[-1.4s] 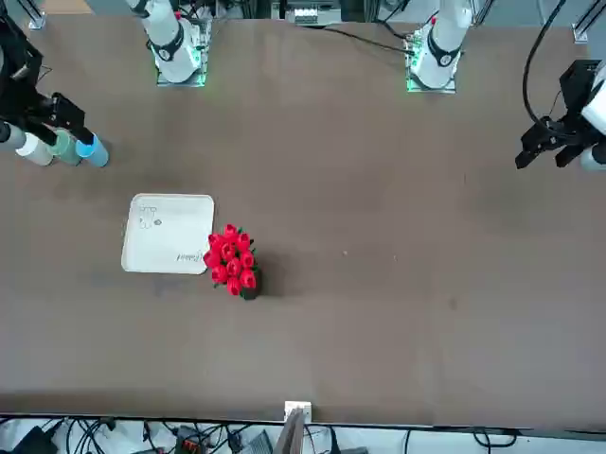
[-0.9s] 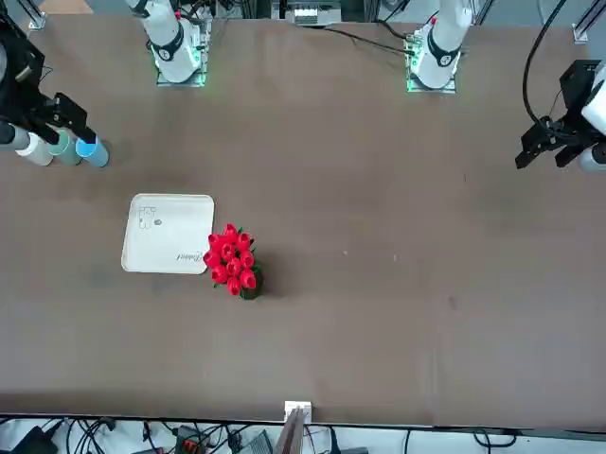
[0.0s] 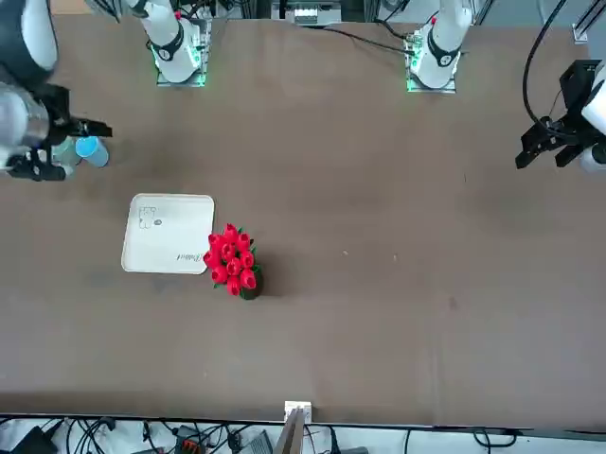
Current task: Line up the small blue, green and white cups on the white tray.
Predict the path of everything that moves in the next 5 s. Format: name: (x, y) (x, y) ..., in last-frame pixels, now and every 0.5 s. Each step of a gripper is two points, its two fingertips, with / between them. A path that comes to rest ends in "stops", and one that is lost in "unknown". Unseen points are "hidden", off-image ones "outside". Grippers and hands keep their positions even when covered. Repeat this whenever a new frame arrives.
small blue cup: (93, 150) (93, 150) (93, 150) (93, 150) (93, 150) (93, 149) (93, 151) (94, 160) (126, 188) (176, 221) (187, 225)
left gripper: (111, 132)/(64, 175) (108, 136)/(62, 168) (106, 139)/(60, 162) (106, 144)/(60, 158) (111, 150)/(70, 160) (109, 151)/(78, 159) (106, 152)/(80, 161) (107, 159)/(80, 172) (142, 185)/(113, 198) (189, 219)/(173, 242) (202, 225)/(187, 253)

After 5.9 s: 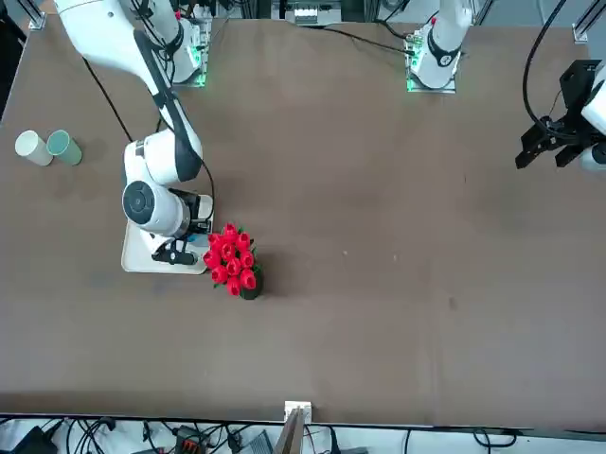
left gripper: (210, 230)/(194, 258) (187, 213)/(162, 244) (164, 197)/(129, 230) (103, 185)/(68, 181) (61, 154)/(24, 151) (70, 150)/(32, 151) (77, 147)/(38, 152) (78, 148)/(41, 154) (80, 150)/(45, 156) (79, 151)/(49, 155) (78, 151)/(53, 154)

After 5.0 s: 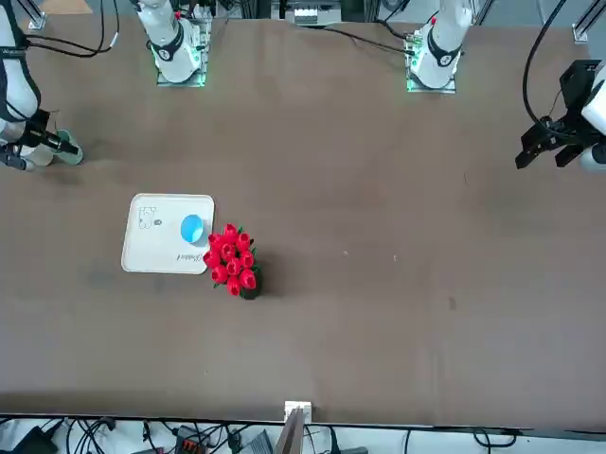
small green cup: (66, 148) (66, 151) (92, 172) (128, 196) (151, 219) (158, 226) (165, 230) stops
left gripper: (78, 151)/(53, 154) (74, 154)/(51, 156) (101, 179)/(80, 184) (135, 206)/(114, 215) (155, 226)/(151, 239) (161, 232)/(161, 245) (166, 236)/(166, 249) (166, 238)/(166, 250) (166, 236)/(166, 251) (146, 225)/(148, 253) (107, 200)/(110, 236)

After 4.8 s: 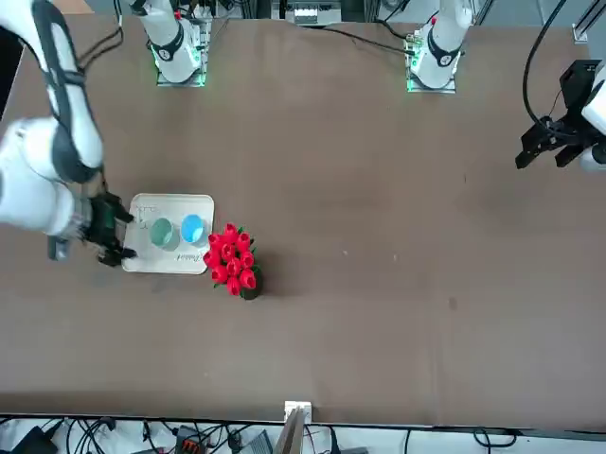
small white cup: hidden hidden (34, 149) (34, 149) (34, 149) (36, 148) (38, 148) (43, 151) (72, 176) (117, 219) (127, 222)
left gripper: (133, 219)/(135, 254) (78, 178)/(79, 213) (19, 134)/(18, 167) (22, 130)/(19, 160) (30, 138)/(27, 168) (33, 147)/(37, 162) (31, 149)/(35, 162) (35, 152)/(41, 166) (64, 178)/(72, 193) (113, 223)/(118, 236) (123, 226)/(128, 239)

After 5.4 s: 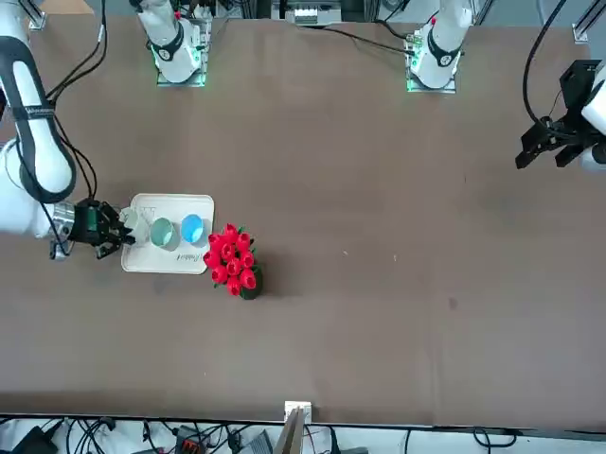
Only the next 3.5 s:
left gripper: (131, 229)/(134, 241) (134, 230)/(138, 242) (134, 233)/(137, 245) (132, 230)/(130, 253) (104, 204)/(108, 236) (92, 188)/(91, 220) (96, 183)/(78, 203) (99, 177)/(65, 186)

